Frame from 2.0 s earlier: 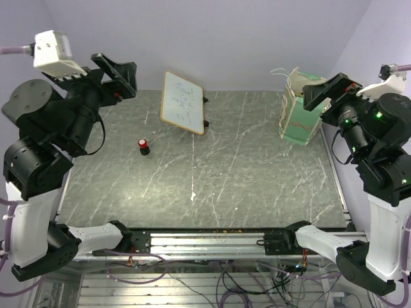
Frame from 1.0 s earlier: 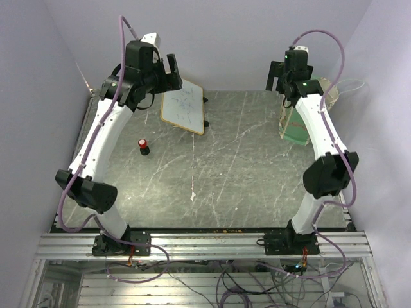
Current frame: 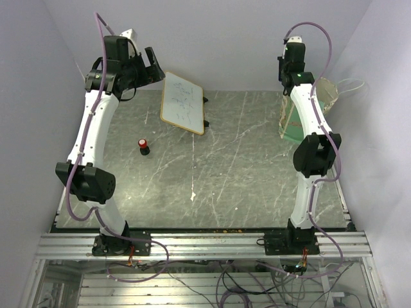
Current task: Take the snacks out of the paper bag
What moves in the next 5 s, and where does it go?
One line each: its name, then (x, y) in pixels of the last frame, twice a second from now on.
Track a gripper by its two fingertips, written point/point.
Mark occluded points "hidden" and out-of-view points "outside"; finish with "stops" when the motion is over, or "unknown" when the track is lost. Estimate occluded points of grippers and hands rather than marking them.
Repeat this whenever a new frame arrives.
green paper bag: (306, 108) (298, 112) (254, 134) (230, 152) (225, 156) (225, 156) (225, 156) (223, 156) (206, 153) (172, 145) (172, 146)
green Fox's candy packet: hidden hidden hidden (222, 152) (222, 152) (222, 152) (222, 152) (220, 152) (206, 150) (174, 144) (175, 144)
robot's left gripper: (144, 81)/(164, 75) (145, 85)/(164, 77) (148, 102)/(165, 93) (149, 119)/(164, 108) (168, 138)/(182, 129) (187, 149)/(196, 145) (193, 145)/(195, 143) (197, 137)/(197, 137) (177, 119)/(177, 119) (161, 106)/(161, 106) (161, 113)/(162, 112)
robot's right gripper: (287, 74)/(288, 74) (278, 91)/(279, 91) (235, 133)/(235, 133) (182, 152)/(186, 151) (204, 123)/(227, 117) (225, 109)/(247, 109) (258, 106)/(281, 108) (253, 122)/(255, 122) (224, 126)/(225, 125) (201, 149)/(201, 149) (204, 148)/(204, 147)

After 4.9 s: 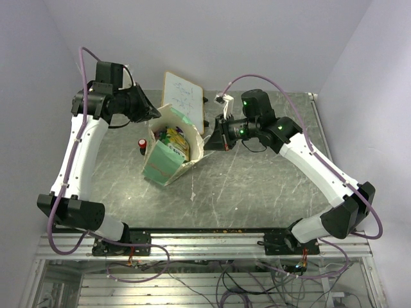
green paper bag: (172, 146) (171, 146) (169, 145) (169, 144) (169, 144) (169, 144) (169, 144) (169, 143) (171, 142) (182, 149) (192, 160)
green Fox's candy packet: (175, 144) (175, 144) (174, 142) (174, 142) (174, 142) (174, 142) (174, 142) (174, 140) (178, 139) (186, 142) hidden
robot's left gripper: (160, 115)/(161, 114) (161, 102)/(166, 98) (125, 114)/(147, 103) (139, 119)/(152, 111) (137, 109)/(140, 107) (128, 111)/(132, 109) (140, 114)/(144, 109) (138, 108)/(138, 108) (151, 93)/(151, 93) (198, 119)/(198, 119) (212, 139)/(212, 139)
robot's right gripper: (204, 148)/(204, 148) (204, 147)/(205, 146) (205, 146)/(205, 146) (205, 146)/(205, 146) (205, 146)/(205, 145) (205, 145)/(205, 144) (205, 144)/(206, 144) (206, 144)/(207, 144) (208, 144)/(209, 144) (222, 167)/(222, 167) (234, 167)/(238, 165)

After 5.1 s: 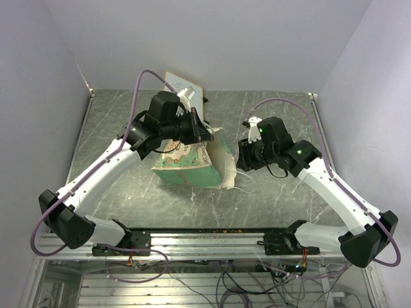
green paper bag: (195, 162) (194, 160) (193, 159) (185, 161) (188, 173) (188, 173) (188, 174) (188, 174) (189, 172) (188, 169) (188, 168)
green Fox's candy packet: hidden (207, 158) (204, 155) (200, 160) (202, 169) (202, 169) (202, 169) (202, 169) (203, 171) (207, 172) (220, 173)
green and yellow Fox's candy packet: hidden hidden hidden (190, 157) (194, 165) (194, 166) hidden hidden hidden (193, 163) (192, 162)
robot's left gripper: (214, 138)/(214, 138) (203, 138)/(203, 138) (193, 134)/(193, 134) (189, 130)/(189, 130) (190, 145)/(190, 145) (193, 143)/(193, 143) (198, 140)/(198, 140) (198, 142)/(198, 142) (195, 140)/(195, 140) (190, 135)/(190, 135) (188, 135)/(188, 135)
robot's right gripper: (238, 165)/(245, 162) (236, 171)/(251, 167) (233, 174)/(235, 173) (212, 191)/(213, 191) (217, 194)/(224, 192) (204, 179)/(213, 178) (195, 175)/(203, 177) (200, 176)/(208, 178) (204, 171)/(205, 171) (203, 171)/(204, 171) (220, 171)/(220, 171)

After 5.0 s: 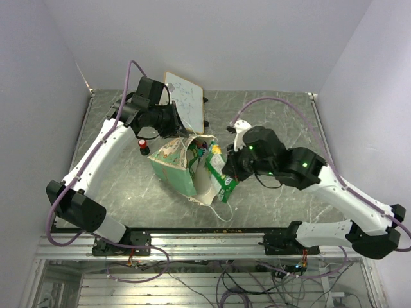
green paper bag: (187, 167) (187, 167) (187, 167) (188, 168) (188, 168) (188, 168) (188, 169) (190, 172) (193, 178) stops
green Fox's candy packet: (221, 173) (247, 151) (262, 136) hidden hidden (290, 172) stops
green and yellow Fox's candy packet: (192, 162) (192, 162) (192, 162) (192, 162) (192, 162) (192, 162) (192, 162) (192, 162) hidden (204, 181) (204, 180)
robot's left gripper: (188, 135)/(188, 135) (189, 137)/(189, 137) (188, 137)/(188, 137) (187, 139)/(187, 139) (186, 140)/(186, 140) (187, 143)/(187, 143) (188, 144)/(188, 144) (190, 148)/(190, 148) (203, 185)/(203, 185) (202, 173)/(202, 173) (198, 172)/(198, 172)
robot's right gripper: (223, 170)/(224, 170) (255, 142)/(256, 141) (273, 128)/(274, 128) (301, 155)/(302, 155) (260, 160)/(275, 160) (249, 170)/(262, 173) (214, 162)/(224, 158) (195, 170)/(203, 170) (209, 185)/(216, 187) (206, 193)/(216, 197) (204, 187)/(215, 192)

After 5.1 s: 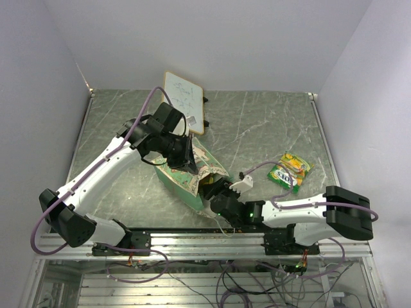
green and yellow Fox's candy packet: (204, 180) (203, 180) (203, 180) (215, 177) (233, 158) (262, 143) (287, 151) (290, 158) (288, 166) stops
robot's left gripper: (198, 172)/(198, 172) (197, 171)/(197, 171) (188, 157)/(188, 157) (186, 147)/(186, 147) (185, 144)/(185, 144) (185, 143)/(185, 143) (186, 142)/(186, 142) (186, 141)/(186, 141) (186, 141)/(186, 141) (186, 143)/(186, 143) (186, 145)/(186, 145)
robot's right gripper: (205, 185)/(215, 191) (204, 172)/(207, 174) (204, 175)/(205, 175) (217, 178)/(218, 178) (238, 157)/(239, 156) (267, 121)/(268, 121) (296, 148)/(297, 149) (296, 151)/(296, 152) (295, 167)/(296, 168) (304, 169)/(313, 180) (273, 151)/(285, 157)

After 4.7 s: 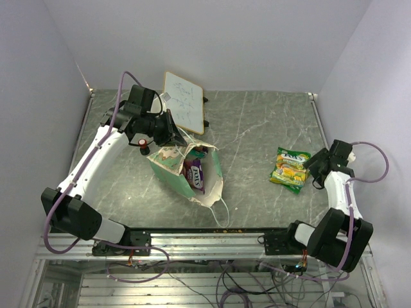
purple Fox's candy packet: (192, 174) (192, 174) (192, 174) (192, 174) (191, 173) (190, 173) (192, 176) (215, 158) (239, 114) (276, 115) (306, 152)
robot's right gripper: (306, 167)/(316, 178) (251, 160)/(261, 163) (211, 182)/(219, 177) (189, 178)/(202, 172) (188, 180)/(202, 172) (185, 176)/(188, 174) (192, 175)/(193, 174) (217, 178)/(218, 176) (241, 129)/(243, 128) (281, 122)/(282, 123) (307, 156)/(307, 157)

